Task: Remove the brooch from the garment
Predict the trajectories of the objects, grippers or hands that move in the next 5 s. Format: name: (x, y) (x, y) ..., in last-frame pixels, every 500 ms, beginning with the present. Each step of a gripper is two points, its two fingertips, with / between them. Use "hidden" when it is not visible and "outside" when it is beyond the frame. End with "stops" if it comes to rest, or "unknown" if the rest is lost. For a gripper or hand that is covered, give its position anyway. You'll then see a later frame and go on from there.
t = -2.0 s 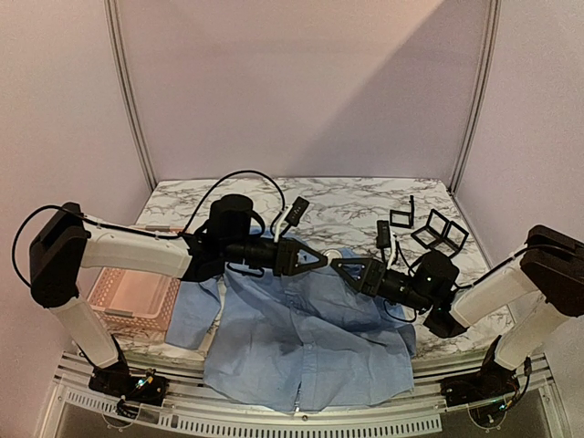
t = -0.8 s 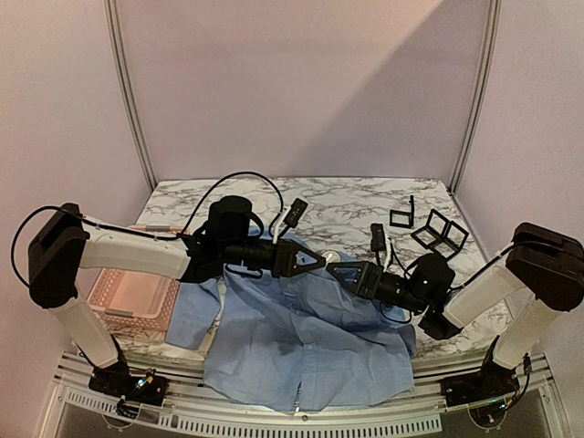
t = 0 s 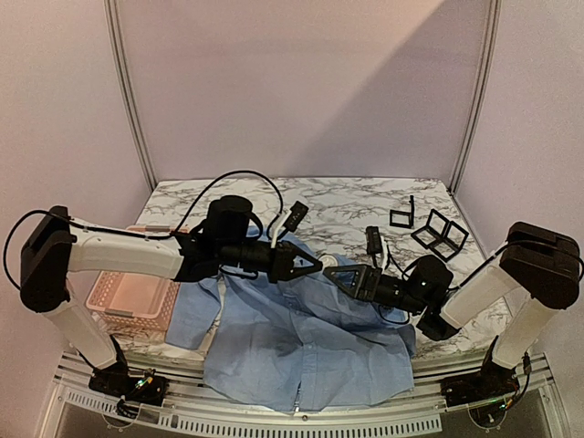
round white brooch: (328, 263) (329, 265) (331, 267) (333, 269) (337, 268) (339, 267) (341, 265) (342, 264) (341, 263) (337, 258) (332, 272)
robot's left gripper: (322, 267)/(322, 268) (324, 270)/(324, 271) (324, 272)/(325, 272) (328, 273)/(329, 274) (336, 273)/(337, 273) (337, 271)/(337, 271) (335, 268)/(335, 268) (335, 268)/(336, 268) (334, 269)/(335, 269) (316, 243)/(325, 253) (319, 259)/(324, 268)
robot's right gripper: (326, 270)/(326, 270) (327, 272)/(327, 272) (328, 273)/(328, 273) (331, 274)/(331, 274) (339, 260)/(342, 259) (347, 264)/(349, 263) (347, 266)/(348, 266) (347, 267)/(347, 267) (346, 270)/(346, 270) (343, 257)/(344, 257) (337, 273)/(337, 273)

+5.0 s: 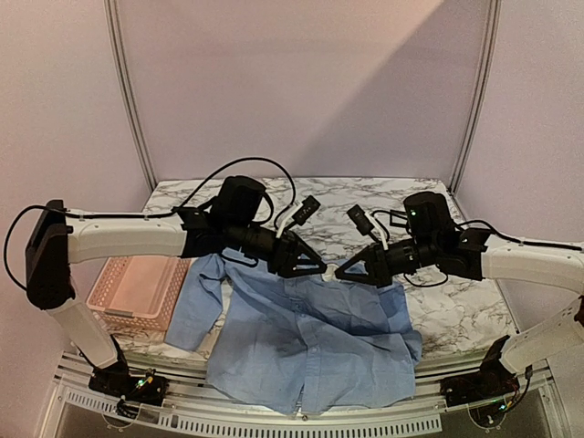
robot's left gripper: (319, 260)/(325, 268) (324, 272)/(325, 274) (326, 279)/(327, 279) (327, 277)/(327, 277) (330, 273)/(330, 273) (330, 272)/(330, 272) (330, 271)/(330, 271) (330, 270)/(330, 271) (329, 272)/(329, 272) (326, 276)/(326, 276) (321, 282)/(322, 282)
robot's right gripper: (337, 274)/(337, 274) (335, 277)/(335, 277) (336, 278)/(336, 277) (343, 283)/(346, 277) (343, 275)/(346, 271) (336, 279)/(339, 276) (334, 278)/(336, 277) (332, 276)/(333, 275) (331, 275)/(331, 276) (328, 278)/(328, 279) (323, 285)/(324, 285)

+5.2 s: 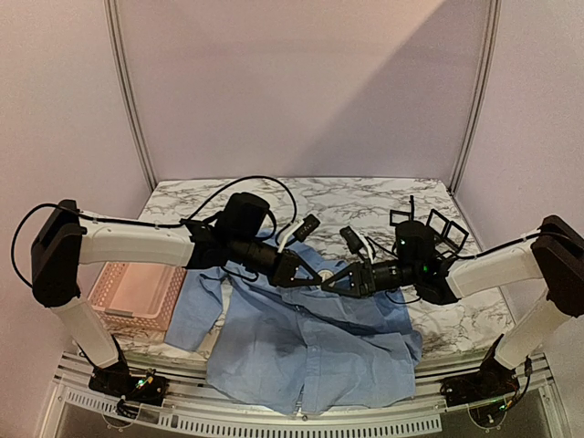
round white brooch: (326, 277) (330, 275) (333, 275) (334, 275) (333, 275) (332, 275) (339, 265) (345, 269) (354, 271) hidden hidden
robot's left gripper: (321, 282)/(321, 282) (324, 280)/(324, 280) (329, 279)/(329, 279) (330, 278)/(330, 278) (330, 278)/(330, 278) (325, 273)/(330, 278) (275, 210)/(294, 219) (270, 207)/(290, 215) stops
robot's right gripper: (323, 285)/(324, 286) (325, 284)/(328, 286) (350, 260)/(355, 257) (345, 274)/(350, 273) (339, 275)/(341, 274) (337, 277)/(337, 277) (343, 266)/(344, 265) (348, 272)/(349, 272) (357, 274)/(358, 273) (357, 269)/(358, 268) (376, 269)/(377, 268)

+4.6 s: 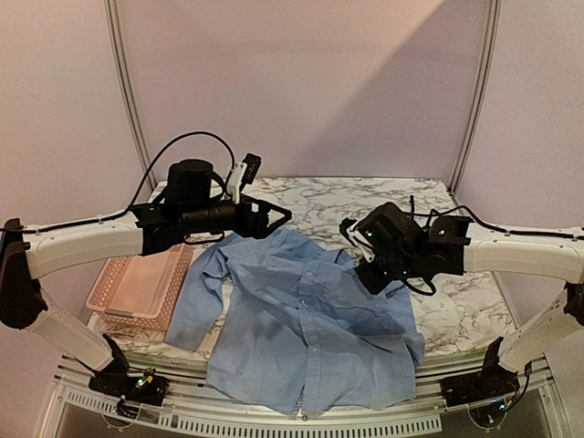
round white brooch: hidden hidden hidden hidden hidden hidden hidden (321, 239) (316, 249) (313, 254) (312, 255)
robot's left gripper: (270, 208)/(290, 215) (273, 211)/(292, 218) (299, 264)/(321, 271) (301, 262)/(319, 271) (310, 273)/(310, 273) (298, 259)/(299, 259) (265, 212)/(291, 225) (286, 227)/(296, 242) (300, 245)/(302, 249) (302, 251)/(303, 253) (305, 257)/(306, 259)
robot's right gripper: (362, 269)/(362, 269) (375, 264)/(376, 263) (368, 256)/(369, 255) (367, 254)/(367, 253) (373, 255)/(373, 254) (380, 257)/(381, 256) (364, 235)/(365, 235) (334, 231)/(335, 231) (322, 252)/(322, 252) stops

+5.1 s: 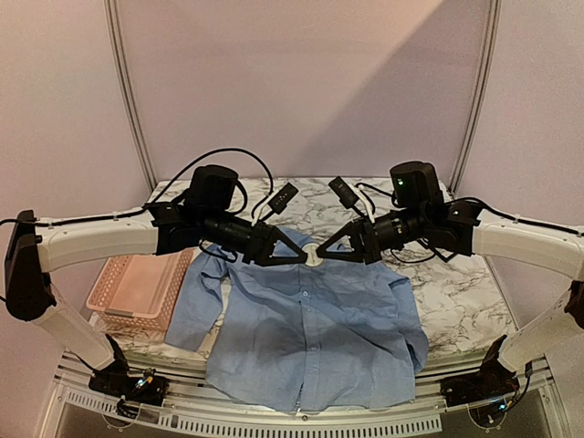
round white brooch: (312, 255) (309, 246) (295, 219) (294, 218) (296, 219) (297, 221) (297, 223) stops
robot's left gripper: (306, 259)/(306, 259) (302, 249)/(302, 249) (287, 221)/(287, 222) (289, 224)/(289, 224) (290, 225)/(290, 225) (292, 228)/(292, 228) stops
robot's right gripper: (318, 253)/(318, 253) (322, 240)/(328, 233) (318, 237)/(328, 226) (301, 241)/(311, 232) (297, 232)/(304, 226) (296, 228)/(300, 225) (297, 228)/(298, 227) stops

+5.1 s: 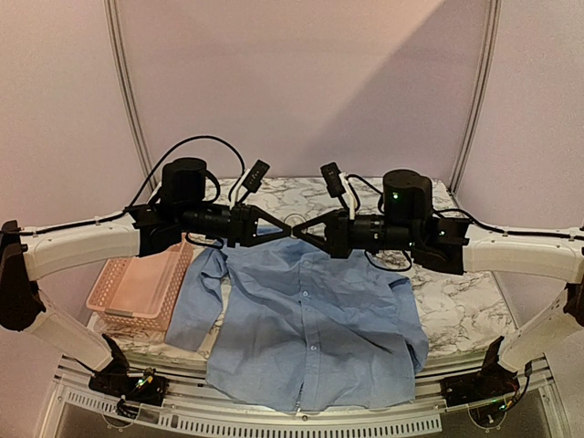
round white brooch: (295, 226) (297, 226) (298, 226) (299, 226) (302, 226) (304, 228) (302, 238) (302, 236) (302, 235) (316, 229) (369, 192)
robot's left gripper: (291, 232)/(291, 232) (292, 233)/(292, 233) (293, 232)/(293, 232) (293, 231)/(293, 231) (296, 232)/(297, 232) (296, 237)/(297, 237) (296, 243)/(296, 243) (297, 240)/(297, 240) (297, 239)/(297, 239) (275, 226)/(289, 234) (200, 177)/(227, 179)
robot's right gripper: (295, 230)/(296, 229) (297, 230)/(298, 229) (299, 229)/(300, 228) (300, 228)/(301, 227) (304, 228)/(305, 228) (309, 225)/(313, 224) (309, 224)/(317, 220) (307, 235)/(310, 233) (307, 234)/(307, 234) (319, 229)/(319, 229) (373, 191)/(374, 191)

